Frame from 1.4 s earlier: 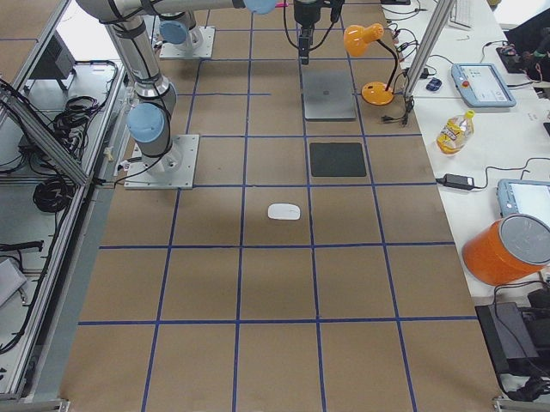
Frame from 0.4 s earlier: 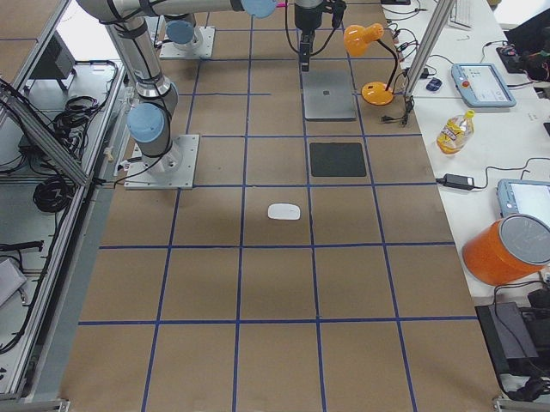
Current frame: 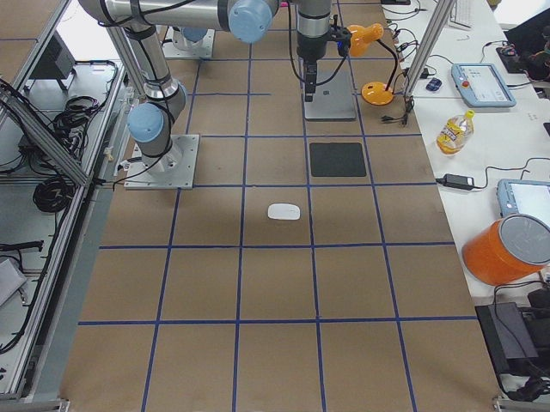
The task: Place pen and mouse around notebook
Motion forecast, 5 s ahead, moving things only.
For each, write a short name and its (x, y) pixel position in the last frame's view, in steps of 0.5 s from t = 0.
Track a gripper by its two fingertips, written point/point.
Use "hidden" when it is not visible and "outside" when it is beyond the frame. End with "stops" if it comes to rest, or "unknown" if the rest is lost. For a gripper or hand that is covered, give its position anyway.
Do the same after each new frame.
white computer mouse: (284, 211) (284, 211) (284, 211) (284, 211) (284, 211) (284, 212) (291, 206) (310, 183) (330, 160) (338, 153) (338, 155)
pink pen: (276, 4) (276, 4) (276, 4) (276, 4) (276, 4) hidden hidden hidden (279, 53) (281, 60) (283, 71)
right gripper: (308, 101)/(308, 91) (300, 145)/(300, 133) (291, 188)/(291, 174) (283, 220)/(284, 204) (279, 224)/(281, 207) (279, 223)/(282, 207) (287, 215)/(288, 201) (308, 192)/(309, 178) (330, 168)/(330, 156) (339, 160)/(338, 148) (340, 163)/(339, 150)
left gripper: outside outside outside outside outside outside outside outside (278, 51)/(284, 53) (279, 58)/(285, 60) (281, 70)/(287, 72)

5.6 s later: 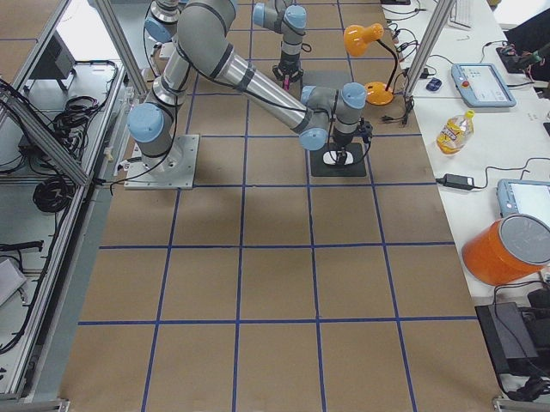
pink pen: (286, 82) (282, 86) (277, 90) stops
right gripper: (341, 166)/(339, 152) (328, 137)/(327, 125) (314, 108)/(314, 98) (302, 86)/(303, 77) (296, 80)/(297, 71) (291, 75)/(292, 66) stops
left gripper: (283, 82)/(290, 84) (278, 83)/(288, 85) (273, 84)/(287, 87) (270, 85)/(286, 88) outside outside outside outside outside outside outside

